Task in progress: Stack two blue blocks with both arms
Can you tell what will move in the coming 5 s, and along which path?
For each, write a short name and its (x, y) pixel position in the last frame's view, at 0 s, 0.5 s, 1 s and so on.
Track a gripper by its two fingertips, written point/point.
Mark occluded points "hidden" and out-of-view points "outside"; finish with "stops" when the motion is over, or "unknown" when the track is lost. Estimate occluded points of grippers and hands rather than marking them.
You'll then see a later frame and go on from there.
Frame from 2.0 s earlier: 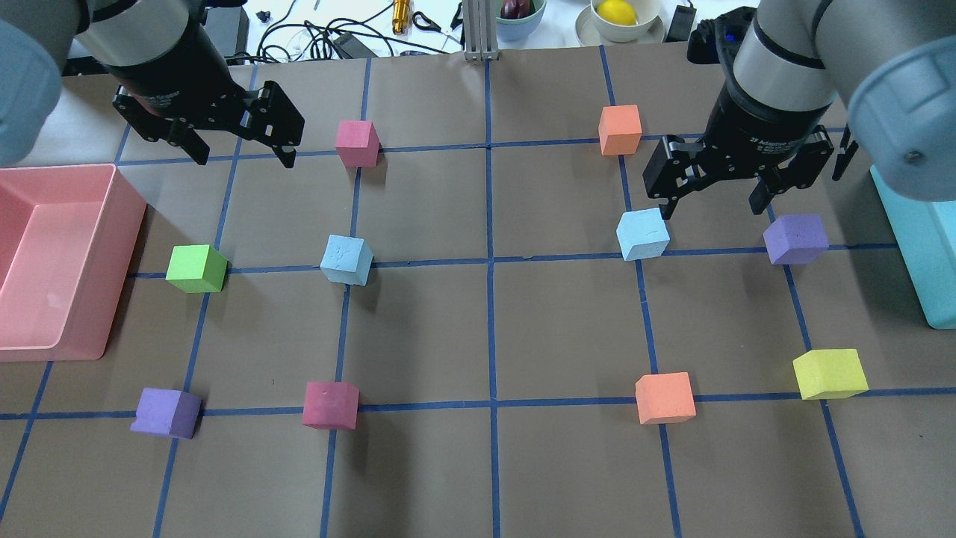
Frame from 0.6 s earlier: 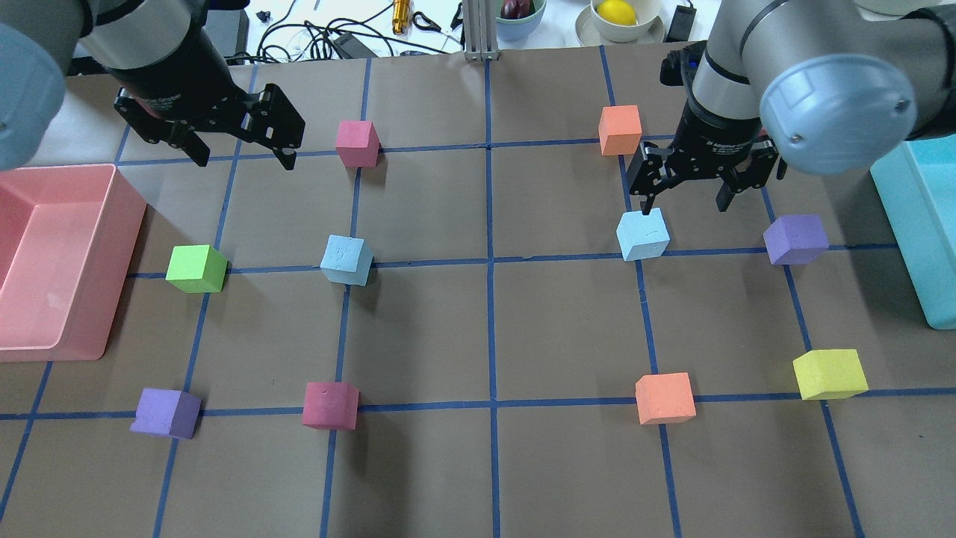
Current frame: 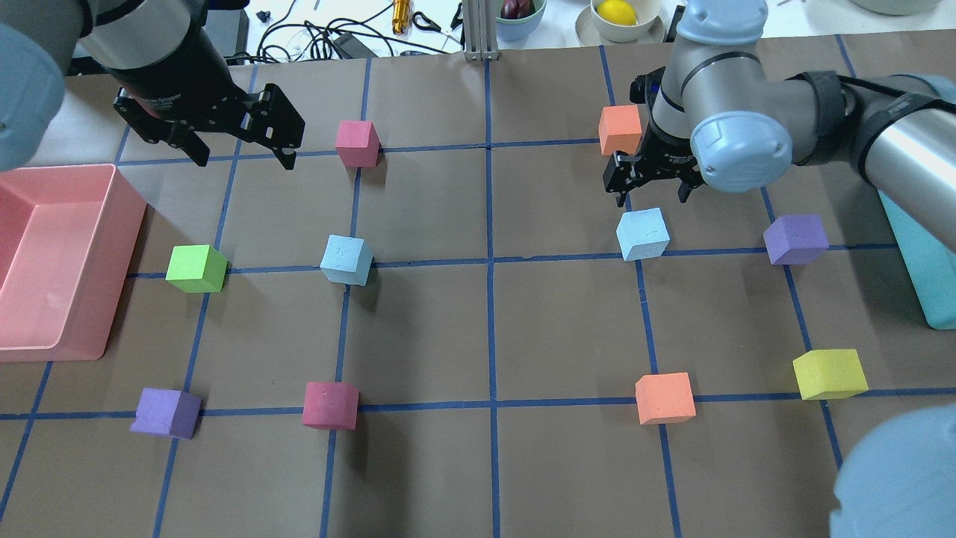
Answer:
light blue block: (642, 235) (642, 235) (643, 234) (639, 211) (590, 165) (536, 149) (505, 163) (490, 173) stops
light blue block: (347, 260) (347, 260) (347, 260) (347, 260) (347, 260) (347, 260) (347, 260) (347, 260) (347, 260) (347, 259) (351, 237)
robot's left gripper: (212, 162)/(291, 164) (214, 163)/(292, 165) (214, 164)/(292, 167) (226, 170)/(301, 173) (268, 192)/(332, 194) (298, 224)/(354, 227) (310, 235)/(363, 238) (318, 255)/(369, 257) (322, 262)/(372, 265) (329, 258)/(367, 260) (333, 227)/(364, 228)
robot's right gripper: (623, 200)/(681, 197) (618, 216)/(670, 211) (622, 226)/(667, 222) (626, 198)/(656, 197) (572, 138)/(602, 142) (511, 132)/(540, 135) (484, 150)/(513, 153) (480, 163)/(510, 166) (473, 153)/(521, 157) (515, 116)/(570, 121) (613, 91)/(680, 96)

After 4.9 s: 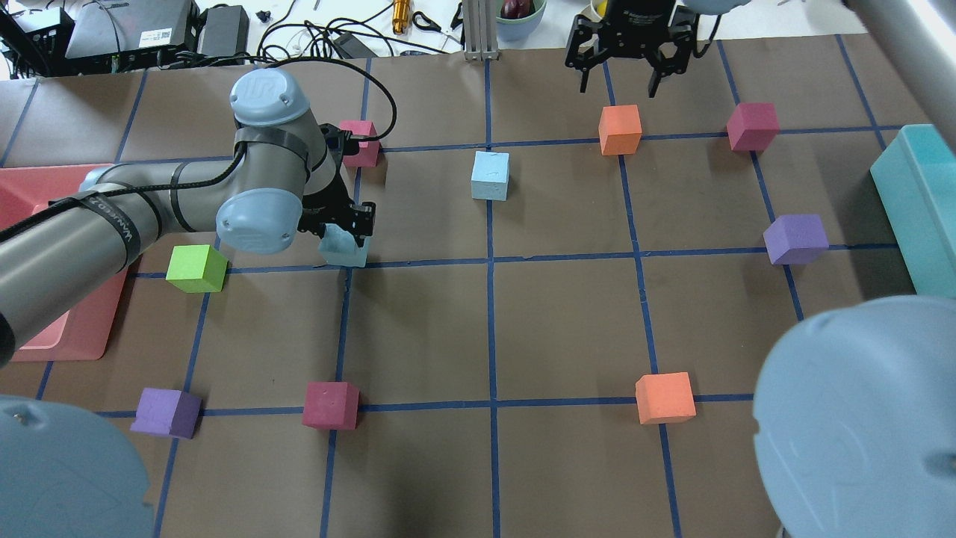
light blue block: (345, 244) (397, 179) (440, 155) (474, 148) (477, 150) (481, 152) (484, 154) (489, 157) stops
robot's left gripper: (332, 233)/(362, 234) (374, 177)/(406, 175) (433, 152)/(465, 148) (459, 148)/(490, 144) (467, 152)/(497, 148) (468, 154)/(498, 149) (469, 154)/(499, 150) (472, 157)/(502, 153) (470, 160)/(510, 155) (459, 149)/(511, 143) (375, 131)/(432, 132)
robot's right gripper: (606, 89)/(671, 94) (645, 148)/(722, 152) (649, 157)/(729, 160) (656, 180)/(737, 179) (661, 181)/(743, 179) (668, 188)/(751, 186) (677, 186)/(761, 187) stops

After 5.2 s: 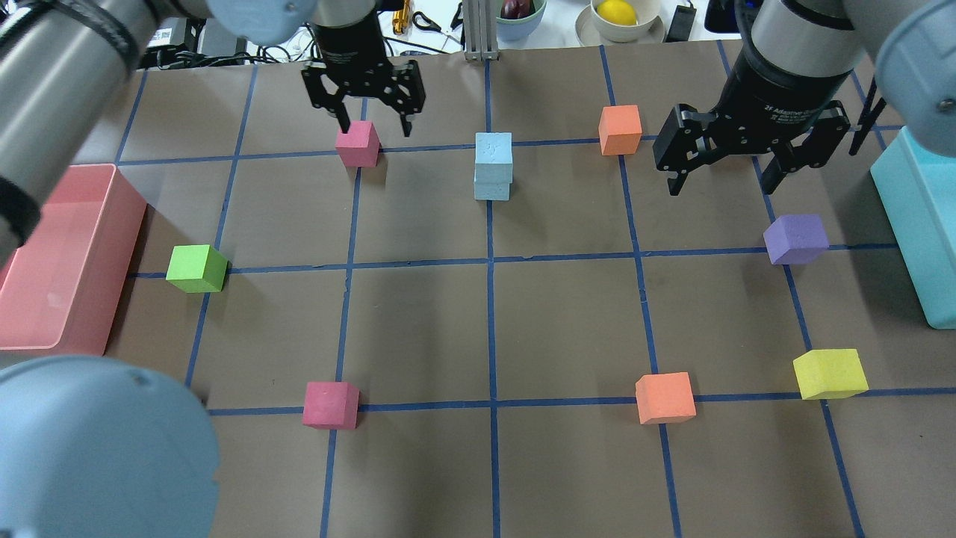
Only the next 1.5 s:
robot's left gripper: (314, 135)/(372, 139) (244, 159)/(314, 168) (225, 139)/(301, 147) (224, 136)/(301, 142)

